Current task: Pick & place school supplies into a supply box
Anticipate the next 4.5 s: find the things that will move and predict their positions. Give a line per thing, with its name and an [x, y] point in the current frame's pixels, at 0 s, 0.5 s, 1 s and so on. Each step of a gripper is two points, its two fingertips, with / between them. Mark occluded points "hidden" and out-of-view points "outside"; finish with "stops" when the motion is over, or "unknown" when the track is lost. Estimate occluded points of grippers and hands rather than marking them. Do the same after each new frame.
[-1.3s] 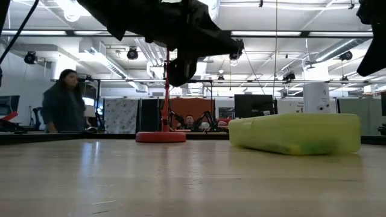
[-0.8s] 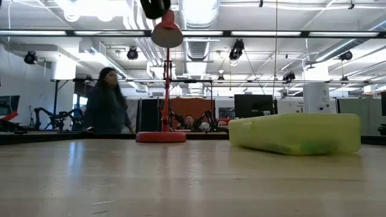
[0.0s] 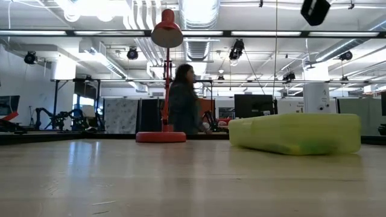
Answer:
robot's left gripper: outside outside [110, 13]/[110, 13] [112, 29]/[112, 29] [117, 68]/[117, 68] [113, 64]/[113, 64] [102, 31]/[102, 30] [110, 54]/[110, 54] [114, 83]/[114, 82] [111, 107]/[111, 107]
robot's right gripper: outside outside/[299, 1] [308, 10]/[307, 14] [312, 22]/[311, 26] [305, 53]/[304, 56] [301, 54]/[301, 57] [299, 64]/[299, 66] stops

